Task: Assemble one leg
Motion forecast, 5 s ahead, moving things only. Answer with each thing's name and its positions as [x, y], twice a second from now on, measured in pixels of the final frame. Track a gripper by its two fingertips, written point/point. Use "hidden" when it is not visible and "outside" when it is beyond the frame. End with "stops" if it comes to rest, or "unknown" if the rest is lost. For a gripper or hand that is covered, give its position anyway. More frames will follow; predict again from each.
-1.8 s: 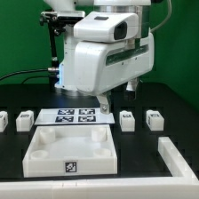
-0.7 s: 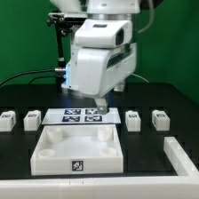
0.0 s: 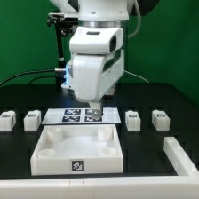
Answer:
white square tabletop: [78, 149] [78, 149] [78, 149] [78, 149] [81, 149] [90, 151] [107, 153] [123, 155] [129, 156] stops
gripper: [94, 117]/[98, 106] [78, 123]/[75, 115] [77, 133]/[74, 123] [77, 141]/[75, 129] [76, 139]/[75, 132] [75, 136]/[75, 135] [79, 136]/[79, 135] [107, 140]/[107, 139] [116, 142]/[116, 141] [116, 145]/[115, 139] [116, 149]/[114, 136]

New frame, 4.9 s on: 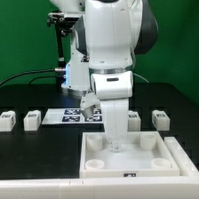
gripper: [116, 148]/[114, 136] [116, 148]/[114, 135] [126, 127]/[127, 117] [122, 127]/[131, 117] [121, 123]/[146, 116] [149, 121]/[177, 118] [151, 121]/[180, 118] [151, 121]/[178, 119] [151, 122]/[178, 120] [148, 124]/[174, 122] [155, 123]/[166, 122]

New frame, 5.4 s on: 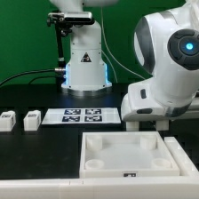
white table leg with tags: [160, 120] [158, 111] [157, 101] [154, 99] [153, 100] [151, 100] [145, 108] [139, 113] [143, 115] [150, 120] [157, 125]
gripper: [155, 123]/[167, 122] [151, 105]/[163, 104] [149, 99]/[162, 98] [148, 101]/[161, 99] [146, 98]/[160, 96] [144, 99]/[158, 97] [136, 105]/[151, 103] [133, 110]/[148, 109] [136, 110]/[152, 108] [146, 121]/[162, 119] [149, 123]/[165, 121]

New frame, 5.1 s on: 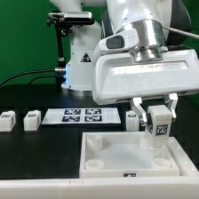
white table leg with tags: [159, 126] [164, 132] [165, 137] [166, 140] stops
gripper: [152, 124]/[168, 122] [156, 130]/[173, 128] [158, 135]/[174, 133] [159, 136]/[175, 134] [151, 140]/[181, 135] [148, 140]/[183, 135] [145, 135]/[180, 129] [151, 129]/[185, 119] [150, 131]/[184, 120] [141, 132]/[178, 122] [143, 136]/[179, 126]

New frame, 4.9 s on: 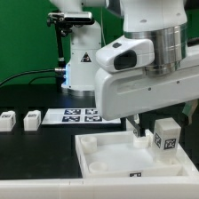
white square tabletop: [127, 155] [129, 155] [130, 155] stops
white table leg with tags: [167, 141] [165, 141] [163, 141] [162, 140] [162, 140] [163, 140] [162, 140] [162, 140] [163, 140] [165, 140] [164, 141]
gripper: [144, 135]/[180, 125] [151, 134]/[169, 128] [152, 132]/[170, 129] [155, 129]/[171, 132] [163, 128]/[173, 134] [165, 127]/[175, 135] [154, 128]/[186, 137] [144, 134]/[183, 133] [148, 135]/[186, 129] [156, 135]/[174, 132] [155, 135]/[173, 134]

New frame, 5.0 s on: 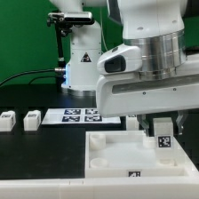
gripper: [155, 135]/[173, 134] [159, 132]/[174, 136] [163, 132]/[175, 138] [155, 132]/[192, 137] [156, 137]/[194, 130] [150, 140]/[184, 129] [156, 138]/[175, 132] [155, 137]/[173, 135] [157, 136]/[173, 139] [158, 135]/[172, 140] [149, 134]/[186, 139]

